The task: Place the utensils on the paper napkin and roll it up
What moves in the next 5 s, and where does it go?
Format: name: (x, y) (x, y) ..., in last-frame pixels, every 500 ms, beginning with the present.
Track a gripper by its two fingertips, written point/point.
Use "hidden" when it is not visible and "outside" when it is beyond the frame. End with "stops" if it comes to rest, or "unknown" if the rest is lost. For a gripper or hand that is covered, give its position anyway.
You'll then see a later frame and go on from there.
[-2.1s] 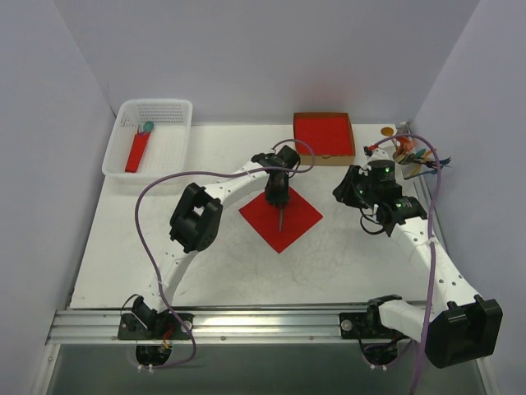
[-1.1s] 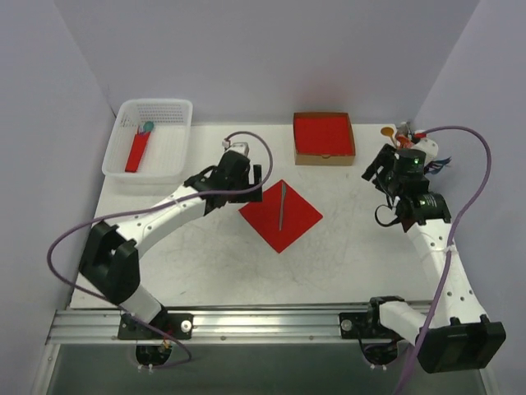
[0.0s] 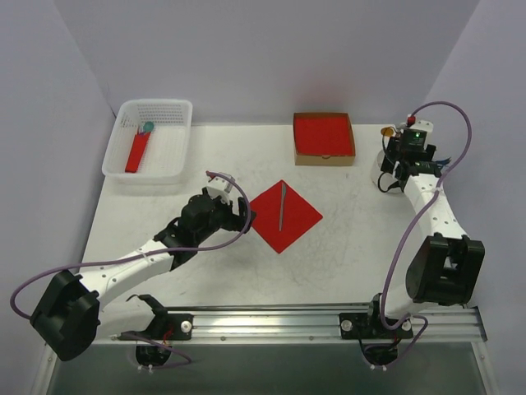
black fork: (424, 166) hidden hidden hidden hidden hidden hidden hidden (344, 160) (313, 187) (284, 210)
left gripper: (254, 216)/(242, 198) (255, 216)/(242, 197) (255, 216)/(243, 198) (256, 216)/(244, 199) (256, 216)/(244, 199) (256, 216)/(244, 199) (256, 216)/(244, 199) (256, 216)/(244, 199) (258, 214)/(243, 199) (266, 225)/(251, 203) (275, 230)/(265, 205)
right gripper: (386, 165)/(432, 150) (392, 159)/(435, 145) (396, 158)/(433, 145) (402, 156)/(427, 147) (408, 153)/(421, 149) (413, 150)/(421, 147) (420, 142)/(426, 139) (428, 134)/(435, 131) (389, 146)/(391, 141) (332, 177)/(330, 172) (300, 200)/(298, 196)

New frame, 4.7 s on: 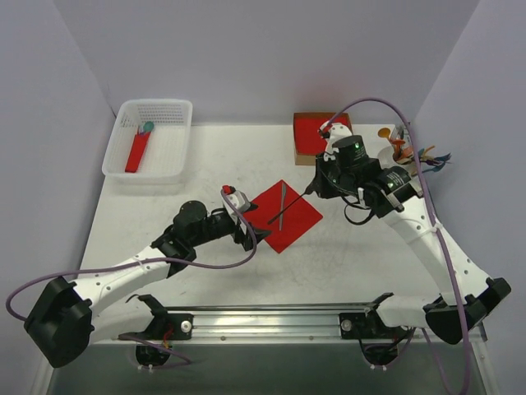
black fork: (293, 204) (278, 215) (277, 215) (277, 214) (276, 211) (275, 207) (274, 203) (278, 205) (281, 207) stops
left gripper: (270, 233)/(256, 206) (278, 228)/(270, 204) (276, 227)/(272, 212) (275, 221)/(274, 214) (275, 216)/(274, 212) (274, 212)/(274, 207) (274, 210)/(274, 204) (277, 210)/(277, 204) (280, 210)/(280, 204) (273, 211)/(274, 205) (264, 213)/(263, 207)
right gripper: (311, 192)/(310, 188) (292, 206)/(290, 202) (291, 206)/(289, 202) (290, 207)/(288, 203) (295, 208)/(295, 198) (312, 206)/(316, 183) (326, 205)/(334, 170) (329, 205)/(338, 170) (332, 205)/(343, 170) (320, 208)/(331, 181) (303, 211)/(314, 195)

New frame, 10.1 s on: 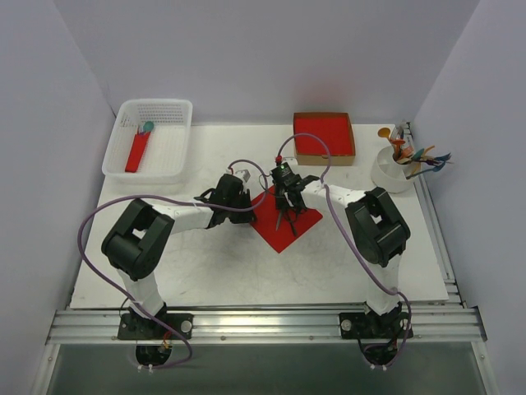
left gripper: (255, 221)/(253, 215) (255, 221)/(253, 215) (255, 221)/(253, 215) (255, 221)/(253, 215) (255, 221)/(254, 215) (253, 219)/(250, 211) (249, 216)/(240, 199) (244, 213)/(231, 190) (240, 212)/(225, 191) stops
right gripper: (278, 209)/(288, 207) (280, 208)/(285, 207) (279, 204)/(284, 203) (277, 204)/(284, 204) (275, 206)/(287, 206) (293, 199)/(309, 195) (347, 181)/(361, 171) (394, 166)/(405, 151) (399, 159)/(410, 147) (404, 152)/(413, 143) (402, 151)/(410, 143)

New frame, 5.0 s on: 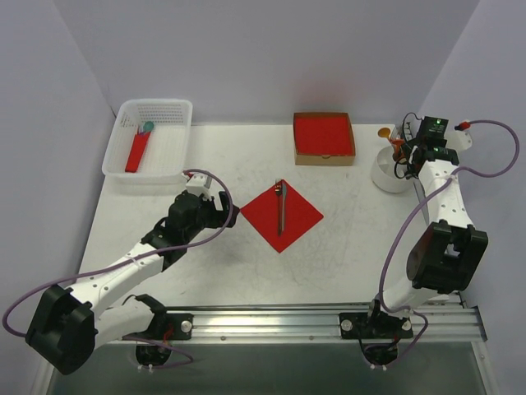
copper utensil with dark handle: (406, 159) (406, 159) (406, 159) (407, 158) (410, 154) (411, 152) (411, 152) (409, 152) (401, 154) (389, 155) (376, 155)
left gripper: (238, 211)/(224, 192) (238, 211)/(224, 193) (238, 211)/(225, 193) (238, 211)/(225, 193) (241, 210)/(227, 192) (255, 202)/(237, 187) (307, 188)/(292, 168) (363, 176)/(353, 149) (374, 185)/(369, 154) (378, 178)/(373, 150) (375, 169)/(369, 147)
right gripper: (402, 151)/(410, 143) (403, 151)/(409, 145) (405, 151)/(408, 146) (407, 150)/(410, 146) (412, 146)/(415, 141) (415, 146)/(417, 141) (417, 147)/(418, 142) (419, 149)/(419, 144) (415, 152)/(414, 147) (406, 153)/(405, 149) (393, 153)/(391, 148)

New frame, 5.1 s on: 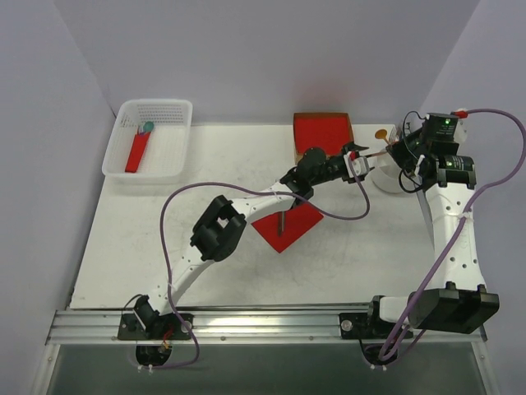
copper utensil with dark handle: (373, 155) (374, 155) (371, 159) (340, 155) (304, 165) (293, 186) (287, 200) (286, 204) stops
left gripper: (374, 168)/(368, 147) (365, 162)/(361, 152) (360, 165)/(359, 160) (336, 169)/(332, 166) (307, 185)/(300, 182) (296, 205)/(290, 203) (291, 218)/(284, 217) (289, 221)/(282, 221) stops
right gripper: (390, 152)/(388, 147) (390, 152)/(388, 147) (393, 157)/(384, 139) (391, 154)/(395, 134) (382, 160)/(401, 141) (354, 175)/(374, 154) (323, 186)/(344, 162) (309, 190)/(330, 165) (303, 192)/(324, 166) (300, 194)/(320, 168) (297, 197)/(315, 171)

